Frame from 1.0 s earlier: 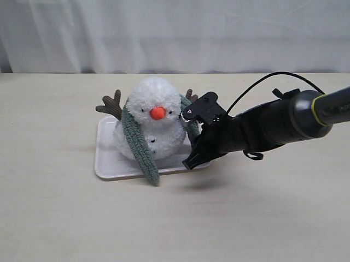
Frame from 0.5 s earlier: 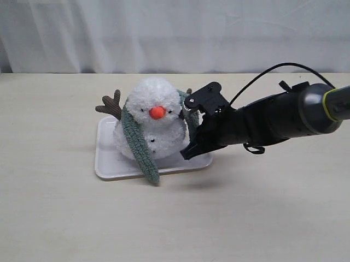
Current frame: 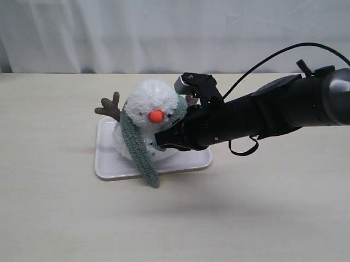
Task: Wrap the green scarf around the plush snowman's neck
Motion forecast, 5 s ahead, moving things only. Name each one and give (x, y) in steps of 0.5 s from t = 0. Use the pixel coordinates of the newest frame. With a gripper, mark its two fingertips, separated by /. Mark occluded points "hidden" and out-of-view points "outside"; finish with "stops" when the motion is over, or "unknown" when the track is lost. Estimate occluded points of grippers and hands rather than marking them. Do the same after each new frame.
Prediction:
green scarf: (150, 136) (152, 146) (152, 147) (152, 146) (152, 145) stops
robot's right gripper: (161, 142)/(163, 141) (168, 174)/(170, 174) (167, 176)/(169, 176) (164, 181)/(171, 181) (129, 211)/(150, 209) (128, 182)/(132, 181) (193, 102)/(195, 101) (268, 65)/(271, 62) outside stops

